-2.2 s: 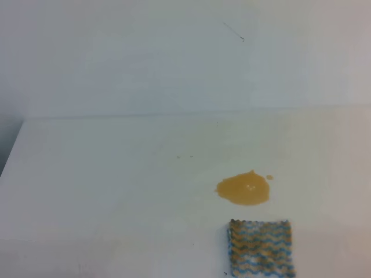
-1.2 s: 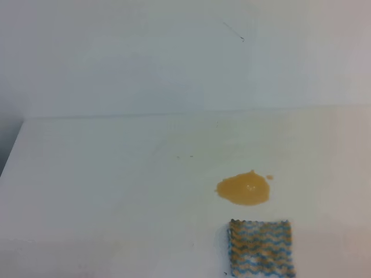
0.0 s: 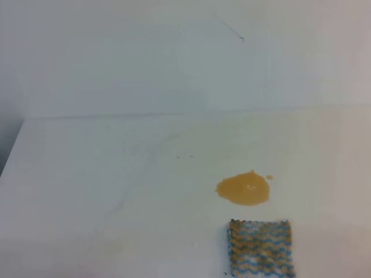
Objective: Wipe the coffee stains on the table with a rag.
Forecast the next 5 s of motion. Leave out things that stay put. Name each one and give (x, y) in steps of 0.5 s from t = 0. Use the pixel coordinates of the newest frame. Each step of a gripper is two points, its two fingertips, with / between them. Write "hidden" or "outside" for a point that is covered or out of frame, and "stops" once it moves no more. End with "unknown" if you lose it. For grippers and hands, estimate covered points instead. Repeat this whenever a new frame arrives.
blue and orange wavy-striped rag: (261, 249) (261, 249) (261, 249) (261, 249) (261, 249) (261, 249) (261, 249) (261, 249) (264, 232) (267, 202) (270, 173)
black robot gripper: outside outside outside outside outside outside outside (277, 274)/(271, 251) (275, 252)/(271, 233) (272, 216)/(271, 202) (268, 180)/(270, 172)

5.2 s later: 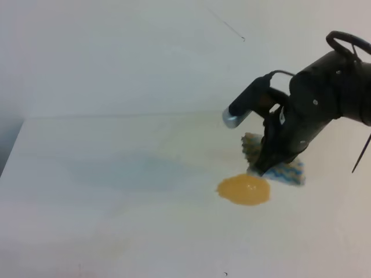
blue and orange wavy-striped rag: (272, 162) (291, 184) (239, 193) (242, 185) (222, 190) (191, 191) (180, 170) (239, 187) (266, 212) (268, 224) (268, 224)
black robot gripper: (267, 165)/(270, 159) (288, 187)/(293, 182) (236, 194)/(241, 189) (238, 187)/(243, 183) (219, 193)/(223, 188) (190, 194)/(194, 189) (179, 172)/(183, 166) (237, 189)/(240, 183) (264, 217)/(268, 211) (297, 165)/(301, 151) outside

